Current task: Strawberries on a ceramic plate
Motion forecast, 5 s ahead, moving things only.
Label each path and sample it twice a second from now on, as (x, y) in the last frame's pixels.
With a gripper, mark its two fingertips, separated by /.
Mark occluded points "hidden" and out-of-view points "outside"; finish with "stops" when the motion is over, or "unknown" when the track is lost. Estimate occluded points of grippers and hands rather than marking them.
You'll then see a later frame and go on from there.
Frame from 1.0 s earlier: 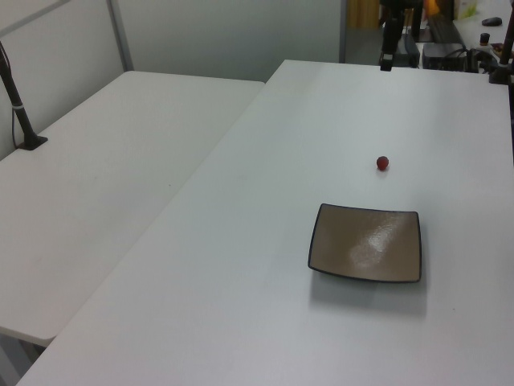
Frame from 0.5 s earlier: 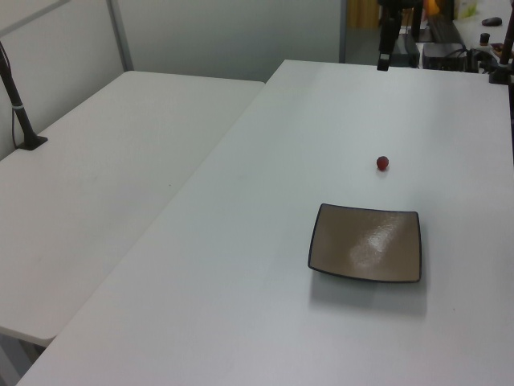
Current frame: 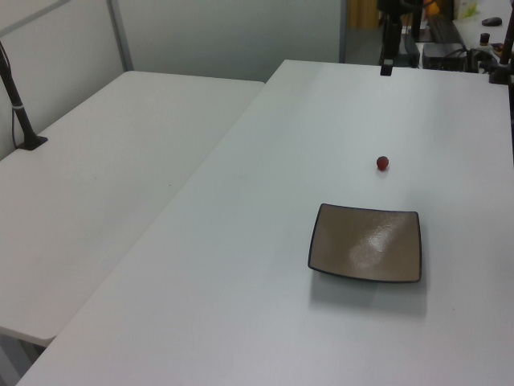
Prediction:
red strawberry: (382, 163) (382, 163) (382, 163) (382, 163) (382, 163) (382, 163) (382, 163) (384, 156) (396, 125) (410, 106) (411, 125)
gripper: (385, 61)/(386, 76) (382, 77)/(397, 90) (380, 81)/(397, 95) (377, 109)/(392, 124) (377, 134)/(393, 148) (374, 152)/(390, 167) (379, 161)/(387, 169) (379, 160)/(385, 165) (395, 123)/(402, 128) (411, 95)/(418, 99) (410, 117)/(417, 123)

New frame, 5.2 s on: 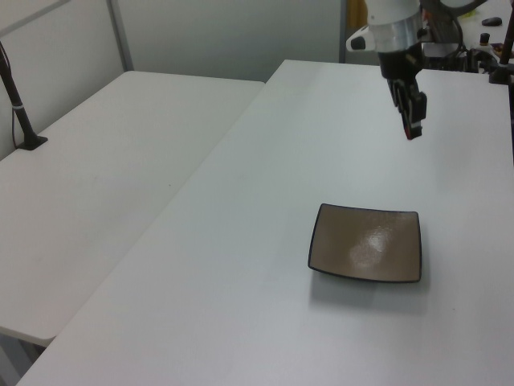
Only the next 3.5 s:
red strawberry: (411, 132) (383, 178) (365, 224) (365, 242) (363, 250) stops
gripper: (410, 130)/(416, 136) (381, 176)/(384, 184) (365, 223)/(365, 232) (367, 242)/(366, 252) (363, 247)/(363, 257) (362, 232)/(360, 257) (360, 160)/(353, 181) (376, 77)/(362, 92)

